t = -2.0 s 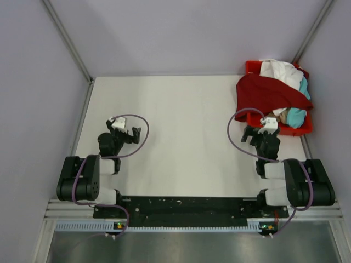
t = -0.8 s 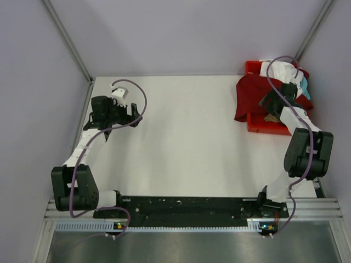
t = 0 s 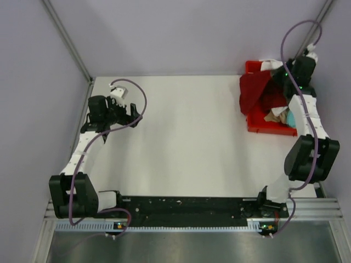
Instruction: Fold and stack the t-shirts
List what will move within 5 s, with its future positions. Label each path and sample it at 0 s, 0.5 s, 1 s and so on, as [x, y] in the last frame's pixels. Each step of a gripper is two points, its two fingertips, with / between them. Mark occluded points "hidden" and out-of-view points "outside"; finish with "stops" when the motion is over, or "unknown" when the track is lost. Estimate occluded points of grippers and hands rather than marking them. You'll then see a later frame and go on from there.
dark red t-shirt: [263, 92] [245, 62] [186, 109] [149, 138] [150, 139] [151, 138] [137, 122] [130, 119] [153, 154] [163, 157] [164, 157]
pile of white, beige and teal shirts: [285, 93] [285, 105] [286, 103] stops
robot's left gripper: [127, 111]/[142, 116] [117, 98]/[133, 103] [93, 95]/[112, 98] [98, 104]/[116, 110] [94, 138]/[110, 144] [105, 155]/[111, 158] [119, 130]/[119, 130] [93, 73]/[93, 73] [186, 106]/[191, 117] [142, 99]/[155, 112] [125, 150]/[136, 162]
robot's right gripper: [272, 72]/[273, 72] [224, 0]/outside [166, 36]/[166, 35] [200, 79]/[211, 80] [169, 137]/[172, 122] [149, 166]/[145, 151] [145, 142]/[149, 127] [163, 107]/[174, 92] [214, 101]/[228, 98] [207, 118]/[218, 114] [178, 134]/[185, 128]

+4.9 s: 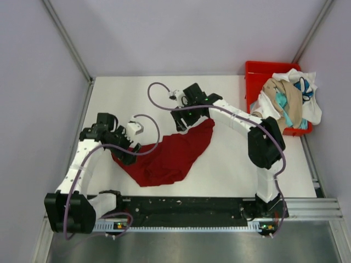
dark red t-shirt: [163, 157] [165, 156] [166, 147] [170, 150] [162, 131] [141, 124] [165, 127] [173, 125] [174, 125] [173, 122] [178, 117]
robot's left gripper: [125, 149]/[135, 161] [132, 151]/[140, 164] [154, 155]/[157, 171] [158, 165]/[158, 165] [113, 94]/[113, 94] [70, 36]/[70, 36] [140, 84]/[149, 91] [160, 149]/[161, 159] [156, 165]/[157, 174] [136, 147]/[136, 147] [71, 100]/[71, 100]
robot's right gripper: [178, 130]/[186, 123] [184, 136]/[184, 135] [207, 112]/[207, 111] [208, 110]/[208, 110] [212, 105]/[212, 105] [210, 114]/[210, 114] [215, 114]/[215, 113] [218, 115]/[219, 115] [219, 117]/[219, 117] [224, 105]/[224, 105] [250, 92]/[250, 92]

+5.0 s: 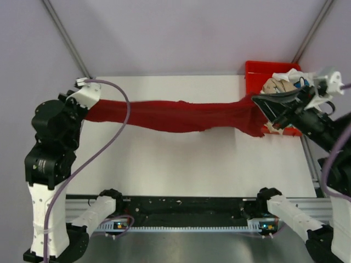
dark red t-shirt: [178, 116] [173, 140] [170, 76] [175, 102] [178, 125] [177, 128] [177, 129] [178, 127] [177, 118] stops
robot's left gripper: [67, 99]/[67, 99] [76, 87]/[76, 87] [69, 43]/[69, 43] [110, 132]/[110, 132] [111, 151]/[111, 151] [114, 155]/[114, 155] [112, 155]/[112, 155] [114, 151]/[114, 151] [113, 132]/[113, 132] [114, 129]/[114, 129] [109, 117]/[115, 120]
robot's right gripper: [252, 93]/[253, 92] [221, 62]/[222, 62] [229, 25]/[229, 25] [212, 135]/[213, 134] [223, 151]/[234, 151] [224, 156]/[229, 157] [227, 155]/[228, 155] [228, 149]/[228, 149] [224, 111]/[225, 110] stops

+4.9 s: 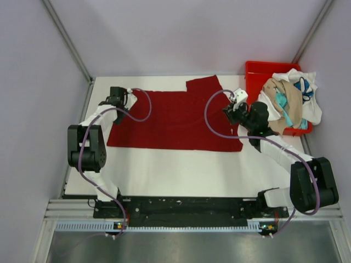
dark red t-shirt: [177, 118] [178, 117] [178, 117] [179, 117] [178, 133] [178, 145] [178, 147] [178, 147] [178, 147] [177, 146] [174, 150]
robot's left gripper: [110, 118]/[115, 121] [114, 130]/[120, 135] [116, 137]/[121, 144] [120, 141]/[120, 141] [113, 155]/[113, 155] [107, 162]/[116, 178] [113, 109]/[124, 119] [107, 107]/[118, 116] [109, 112]/[119, 119] [117, 118]/[117, 118] [112, 119]/[112, 119]
robot's right gripper: [223, 108]/[224, 108] [227, 103]/[228, 103] [231, 120]/[241, 118] [236, 144]/[239, 145] [237, 154]/[238, 155] [241, 163]/[253, 169] [221, 94]/[234, 94] [210, 99]/[219, 99] [207, 102]/[208, 102] [210, 103]/[210, 103] [218, 115]/[218, 115]

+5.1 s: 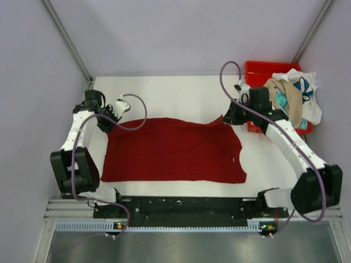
dark red t-shirt: [173, 151] [173, 158] [171, 156] [172, 157] stops
robot's left gripper: [112, 130]/[112, 130] [108, 149]/[108, 149] [104, 126]/[104, 126] [107, 128]/[107, 128] [104, 146]/[107, 156] [150, 121]/[152, 130] [197, 135]/[200, 141] [203, 141]/[204, 144] [202, 146]/[202, 146] [197, 135]/[197, 135] [190, 135]/[194, 139]
robot's right gripper: [222, 120]/[222, 120] [228, 152]/[228, 152] [232, 142]/[232, 142] [234, 151]/[235, 151] [230, 162]/[239, 166] [229, 156]/[234, 159] [226, 164]/[232, 167] [226, 163]/[228, 165] [228, 164]/[229, 165] [226, 141]/[227, 141] [223, 137]/[229, 138]

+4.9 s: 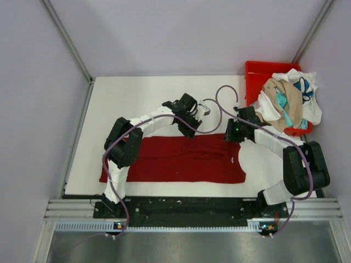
dark red t-shirt: [173, 158] [173, 158] [172, 152] [170, 145] [170, 146] [173, 139] [175, 136] [174, 136] [182, 134] stops
robot's left gripper: [191, 136]/[193, 138] [169, 123]/[175, 129] [124, 127]/[132, 131] [118, 140]/[123, 144] [116, 156]/[118, 158] [121, 165]/[125, 170] [140, 161]/[143, 167] [138, 162]/[140, 169] [156, 175]/[156, 183] [151, 180]/[149, 189] [150, 180]/[150, 180]
robot's right gripper: [223, 139]/[227, 140] [231, 134]/[233, 134] [227, 130]/[227, 130] [212, 96]/[214, 97] [230, 124]/[231, 124] [219, 105]/[220, 105] [214, 91]/[219, 92] [212, 93]/[217, 96] [208, 80]/[214, 84] [199, 109]/[210, 95] [202, 182]/[196, 167]

